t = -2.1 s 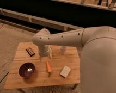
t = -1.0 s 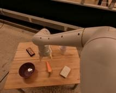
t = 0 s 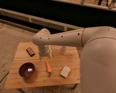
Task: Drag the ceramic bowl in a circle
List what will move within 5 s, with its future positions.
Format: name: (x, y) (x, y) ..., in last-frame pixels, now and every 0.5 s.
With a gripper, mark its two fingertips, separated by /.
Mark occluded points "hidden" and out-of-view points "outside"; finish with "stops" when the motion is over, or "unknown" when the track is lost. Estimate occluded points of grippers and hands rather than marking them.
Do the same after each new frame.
purple ceramic bowl: (27, 70) (27, 70) (27, 70) (27, 70) (27, 70) (27, 70) (28, 68) (32, 65) (34, 62) (31, 61) (30, 65)
robot's right gripper: (41, 61)/(52, 60) (41, 61)/(52, 60) (35, 64)/(46, 61) (31, 67)/(42, 64) (30, 68)/(40, 64) (31, 68)/(39, 65) (35, 67)/(36, 66) (39, 64)/(40, 64) (41, 61)/(42, 61) (37, 60)/(38, 59) (31, 62)/(32, 62)

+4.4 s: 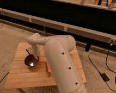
purple ceramic bowl: (32, 60) (30, 64) (28, 68) (28, 69) (31, 66) (34, 63) (33, 61) (27, 62) (24, 69) (32, 70) (34, 67)
robot's right gripper: (38, 59)/(39, 59) (32, 62)/(33, 62) (32, 65)/(32, 64) (37, 67)/(38, 67) (43, 65)/(44, 64) (45, 61)/(46, 60) (40, 59)/(41, 59) (34, 61)/(34, 60) (32, 66)/(32, 65) (38, 68)/(39, 67) (45, 63)/(45, 63)

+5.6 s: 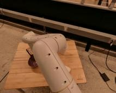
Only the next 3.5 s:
purple ceramic bowl: (34, 61) (29, 62) (25, 65) (26, 66) (28, 66) (29, 66) (31, 66) (31, 66)
robot's right gripper: (41, 59)/(42, 58) (35, 60)/(36, 59) (32, 63)/(33, 63) (35, 64)/(36, 64) (34, 65)/(37, 64) (32, 65)/(42, 64) (32, 65)/(43, 63) (31, 64)/(43, 62)

